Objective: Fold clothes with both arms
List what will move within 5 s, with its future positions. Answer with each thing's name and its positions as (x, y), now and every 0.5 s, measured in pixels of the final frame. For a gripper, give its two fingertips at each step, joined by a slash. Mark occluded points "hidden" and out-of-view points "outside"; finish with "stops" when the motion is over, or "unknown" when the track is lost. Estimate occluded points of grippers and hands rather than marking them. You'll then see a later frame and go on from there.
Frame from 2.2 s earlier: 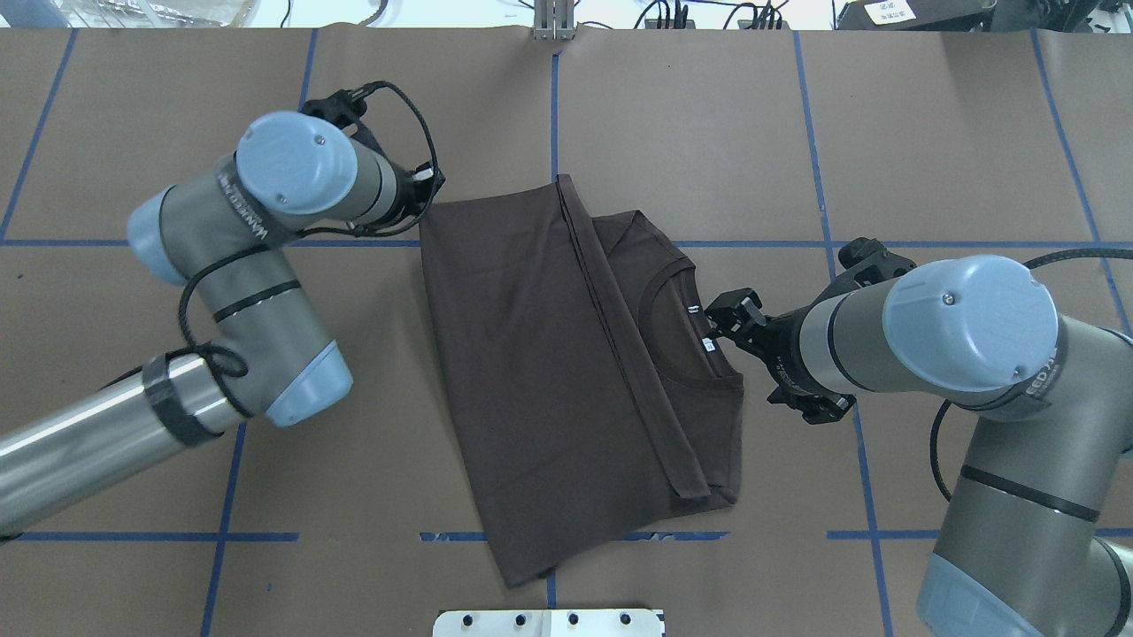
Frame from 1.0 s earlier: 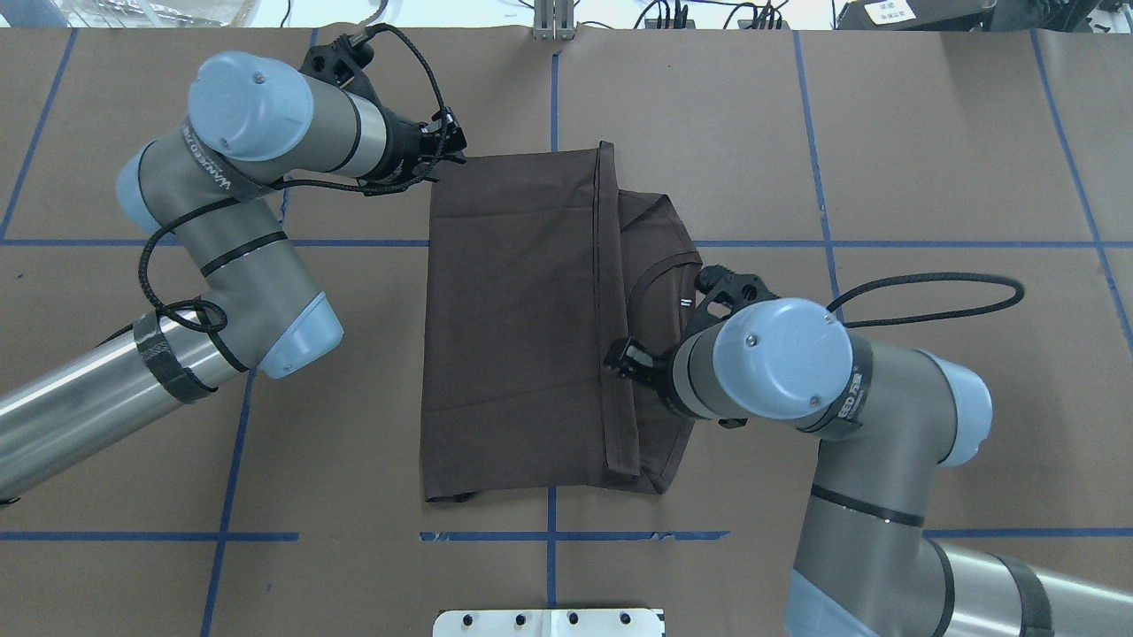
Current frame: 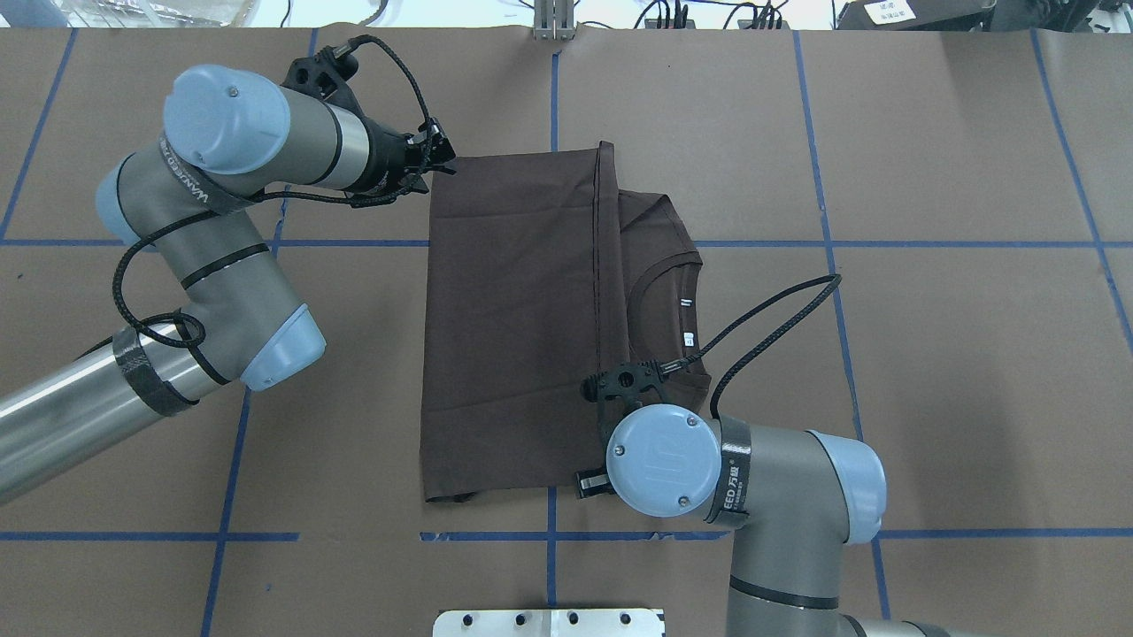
dark brown T-shirt: (554, 327) (554, 327) (554, 327) (554, 327) (556, 330) (560, 337) (564, 343) stops
robot's right gripper: (604, 482)/(672, 465) (587, 473)/(645, 449) (598, 479)/(634, 464) (613, 477)/(622, 472) (635, 459)/(637, 458) (673, 500)/(676, 499) (655, 508)/(705, 493) (650, 477)/(716, 455) (670, 457)/(734, 435) (723, 469)/(789, 446) (664, 452)/(734, 461)

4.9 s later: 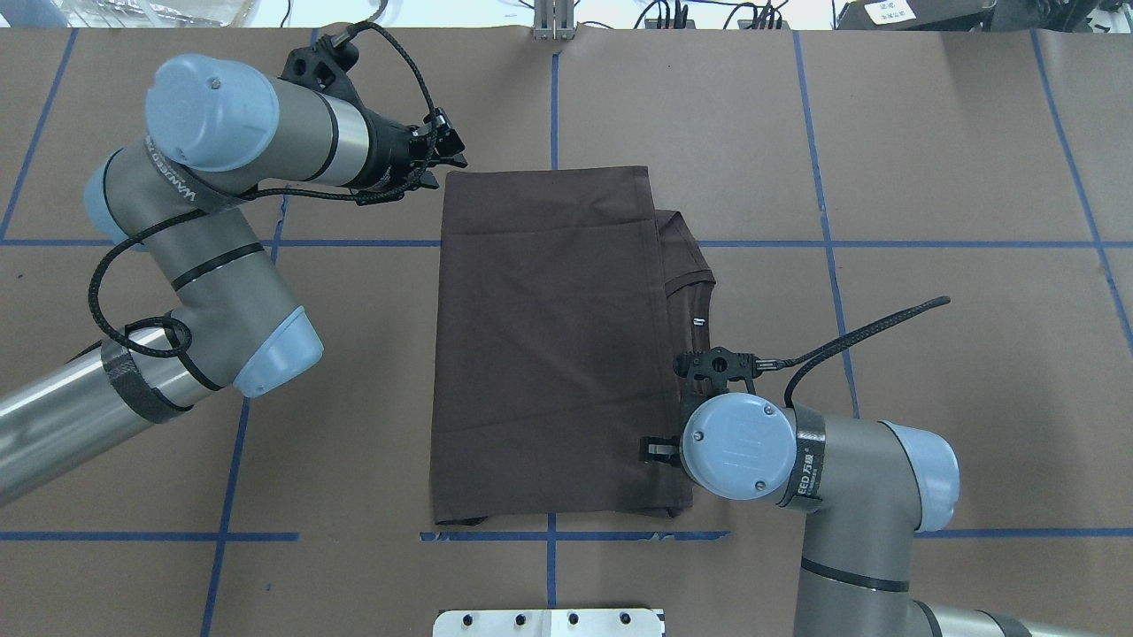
robot's left gripper: (436, 180)/(463, 160) (436, 180)/(463, 160) (437, 180)/(463, 160) (436, 180)/(463, 160) (437, 181)/(463, 161) (437, 182)/(463, 162) (437, 247)/(463, 227) (413, 386)/(438, 365) (409, 474)/(435, 454) (411, 515)/(437, 495) (419, 520)/(436, 507)
robot's right gripper: (669, 454)/(740, 458) (642, 450)/(695, 487) (645, 459)/(686, 493) (651, 460)/(690, 492) (663, 471)/(683, 487) (669, 481)/(671, 483) stops

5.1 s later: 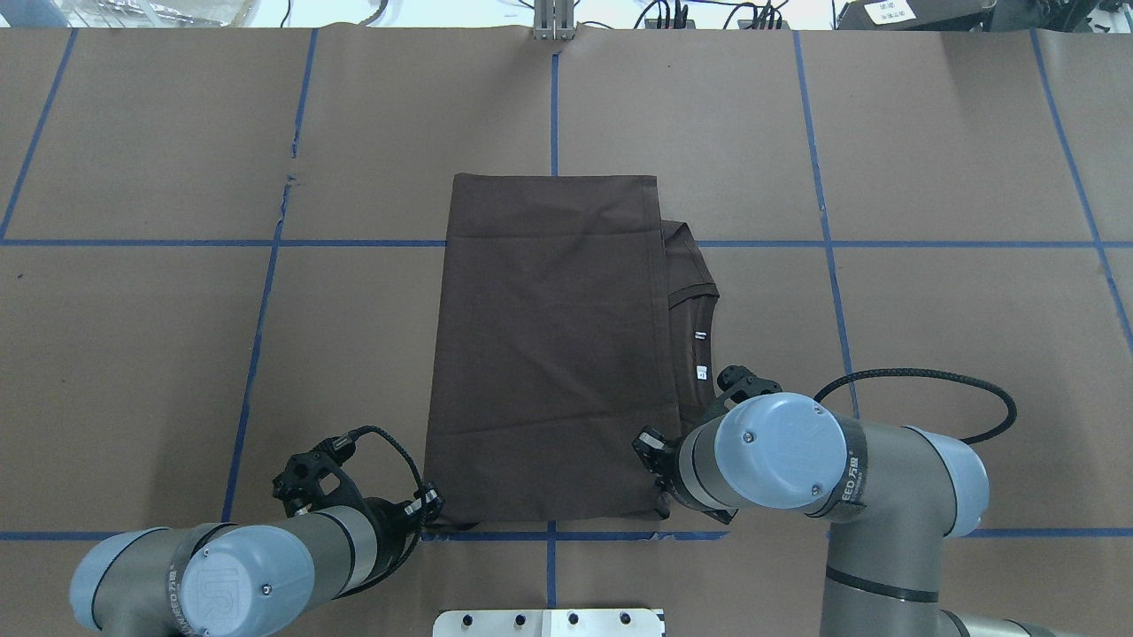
dark brown T-shirt: (566, 352) (568, 352) (569, 359) (573, 384) (575, 352) (576, 319) (576, 301) stops
robot's left gripper: (419, 520)/(436, 507) (432, 514)/(432, 514) (443, 518)/(444, 518) (439, 517)/(440, 517) (446, 376)/(447, 375) (443, 279)/(443, 278) (410, 184)/(437, 172) (368, 176)/(426, 155) (222, 182)/(283, 183) outside/(30, 182) outside
robot's right gripper: (665, 481)/(667, 483) (667, 482)/(669, 484) (667, 483)/(669, 485) (691, 479)/(693, 481) (683, 357)/(685, 359) (665, 278)/(667, 280) (642, 178)/(660, 192) (660, 129)/(709, 166) (835, 127)/(890, 158) (1046, 170)/(1109, 183) outside

